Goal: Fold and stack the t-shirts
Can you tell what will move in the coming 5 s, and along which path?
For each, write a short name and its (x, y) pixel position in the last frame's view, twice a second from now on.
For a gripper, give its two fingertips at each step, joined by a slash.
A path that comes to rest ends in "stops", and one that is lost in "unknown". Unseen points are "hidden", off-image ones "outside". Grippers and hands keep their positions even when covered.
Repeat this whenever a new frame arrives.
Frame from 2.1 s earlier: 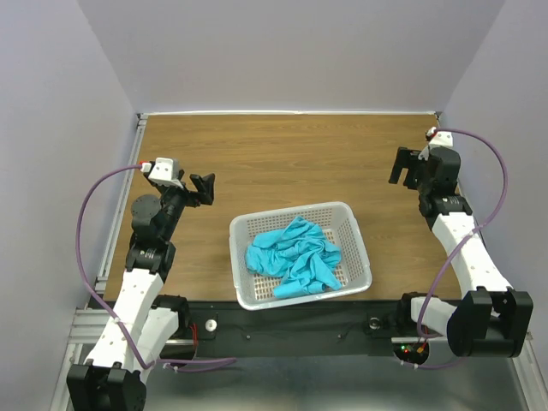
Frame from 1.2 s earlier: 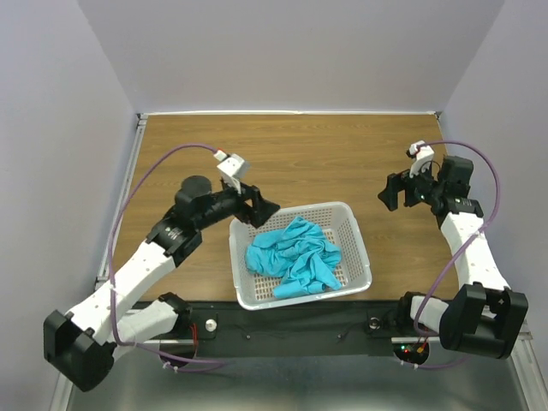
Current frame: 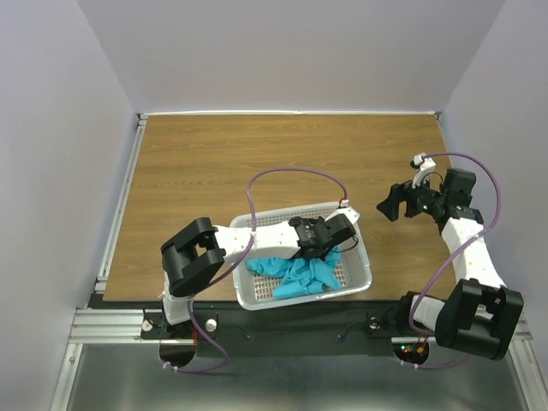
turquoise t-shirt: (295, 257) (330, 161) (263, 146) (280, 184) (293, 194) stops
white perforated plastic basket: (300, 254) (300, 254) (300, 254) (300, 254) (300, 254) (300, 254) (300, 257) (304, 254) (327, 178) (391, 146) (405, 146)
left gripper: (329, 252)/(325, 255) (302, 111)/(304, 117) (289, 96)/(291, 101) (272, 135)/(279, 143) (245, 141)/(264, 153) (212, 174)/(237, 180) (204, 177)/(233, 181) (196, 185)/(229, 185) (191, 189)/(221, 187) (196, 190)/(226, 190) (199, 193)/(229, 192)
right gripper: (392, 220)/(377, 207) (392, 220)/(377, 207) (392, 220)/(377, 207) (392, 220)/(374, 209) (389, 220)/(368, 212) (356, 221)/(335, 219) (320, 221)/(304, 223) (306, 215)/(302, 217) (356, 154)/(352, 152) (427, 141)/(422, 138) (441, 141)/(431, 141)

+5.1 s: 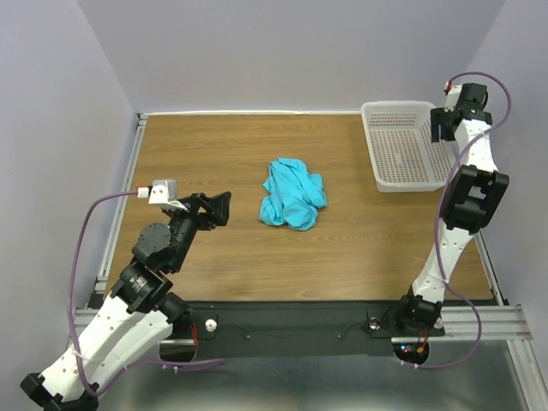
turquoise t-shirt: (293, 194) (293, 194) (293, 194) (293, 194) (293, 194) (293, 194) (293, 194) (293, 194) (293, 194) (293, 194) (290, 182)
white perforated plastic basket: (408, 146) (408, 146) (408, 146) (415, 145) (434, 142) stops
left gripper: (200, 193)/(230, 193) (202, 193)/(232, 192) (204, 192)/(233, 191) (205, 192)/(234, 191) (205, 192)/(233, 191) (206, 191)/(235, 190) (239, 187)/(260, 201) (275, 178)/(287, 205) (293, 171)/(297, 194) (292, 187)/(293, 194) (289, 161)/(290, 166)
right gripper: (445, 140)/(433, 141) (417, 147)/(407, 148) (388, 154)/(380, 155) (375, 157)/(368, 158) (391, 153)/(385, 153) (395, 143)/(383, 144) (382, 182)/(362, 177) (371, 220)/(347, 211) (371, 228)/(347, 220) (371, 229)/(347, 221) (357, 223)/(332, 215)

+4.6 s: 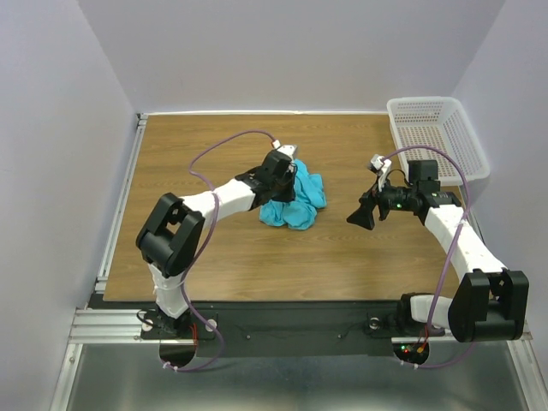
turquoise t-shirt: (293, 194) (290, 179) (287, 164) (284, 153) (281, 177) (269, 201) (265, 202) (276, 194) stops
left gripper: (292, 188)/(293, 193) (288, 154)/(289, 159) (283, 119)/(286, 124) (273, 99)/(276, 103) (245, 135)/(247, 139) (239, 159)/(240, 164) (236, 146)/(244, 158) (219, 111)/(241, 139) (227, 165)/(247, 192) (225, 182)/(247, 207) (217, 181)/(242, 203)
right gripper: (371, 229)/(348, 221) (353, 221)/(329, 214) (336, 212)/(309, 207) (316, 204)/(297, 200) (311, 204)/(307, 201) (316, 201)/(312, 198) (319, 187)/(312, 185) (330, 165)/(319, 164) (319, 209)/(305, 211) (306, 217)/(292, 222) (300, 222)/(293, 225)

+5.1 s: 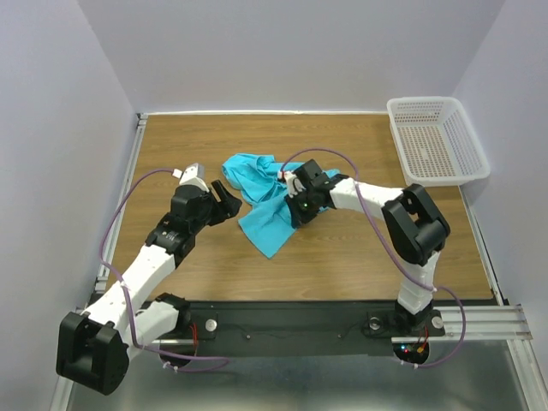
turquoise t-shirt: (277, 195) (314, 223) (326, 227) (330, 229) (329, 227) (322, 221) (311, 216) (311, 216) (325, 200) (331, 194) (332, 193)
left gripper: (216, 181)/(241, 203) (227, 182)/(247, 206) (268, 182)/(272, 209) (291, 187)/(288, 206) (284, 190)/(283, 195) (233, 159)/(239, 164) (183, 125)/(212, 143) (183, 165)/(215, 180) (188, 179)/(223, 195) (206, 186)/(238, 205) (224, 173)/(248, 195)
right gripper: (299, 224)/(294, 226) (367, 256)/(362, 253) (370, 243)/(357, 238) (377, 228)/(358, 224) (381, 224)/(361, 219) (381, 223)/(360, 218) (378, 199)/(360, 196) (361, 189)/(348, 189) (361, 152)/(355, 152) (356, 173)/(341, 171) (335, 219)/(320, 220)

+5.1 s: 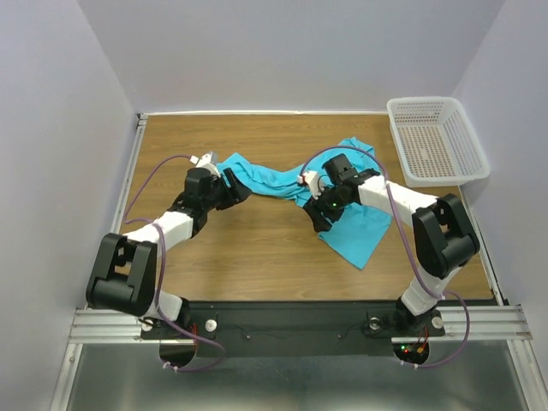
turquoise t-shirt: (332, 193) (332, 193) (329, 199) (326, 205) (324, 209) (323, 210) (322, 211) (316, 215) (302, 229) (302, 228) (304, 224)
left gripper: (228, 169)/(250, 192) (241, 161)/(256, 185) (234, 146)/(249, 170) (226, 132)/(242, 154) (215, 125)/(233, 146) (192, 149)/(215, 167) (169, 174)/(197, 187) (173, 185)/(206, 199) (182, 203)/(217, 219) (192, 199)/(222, 220) (209, 192)/(224, 210)
right gripper: (330, 229)/(316, 230) (330, 229)/(320, 233) (329, 229)/(316, 232) (329, 229)/(312, 231) (324, 227)/(305, 229) (298, 221)/(285, 221) (272, 215)/(264, 214) (248, 222)/(244, 224) (243, 227)/(238, 228) (249, 214)/(244, 215) (257, 202)/(253, 202)

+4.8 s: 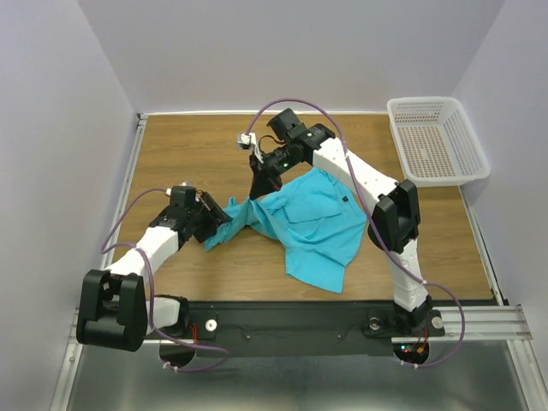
turquoise t-shirt: (304, 225) (303, 222) (299, 216) (302, 216) (302, 215) (301, 214) (301, 214) (303, 218) (297, 219) stops
left gripper: (205, 193)/(230, 219) (213, 190)/(213, 195) (224, 147)/(231, 155) (212, 143)/(232, 168) (228, 165)/(239, 182) (245, 186)/(247, 197) (254, 199)/(251, 204) (238, 210)/(235, 214) (232, 238)/(228, 242) (229, 242)/(226, 246) (227, 246)/(224, 249)
right gripper: (254, 198)/(250, 198) (261, 208)/(257, 208) (271, 192)/(267, 192) (286, 183)/(282, 182) (286, 184)/(281, 183) (285, 184)/(281, 183) (286, 185)/(282, 185) (302, 187)/(286, 184) (336, 180)/(323, 182) (339, 185)/(328, 187) (340, 186)/(330, 188)

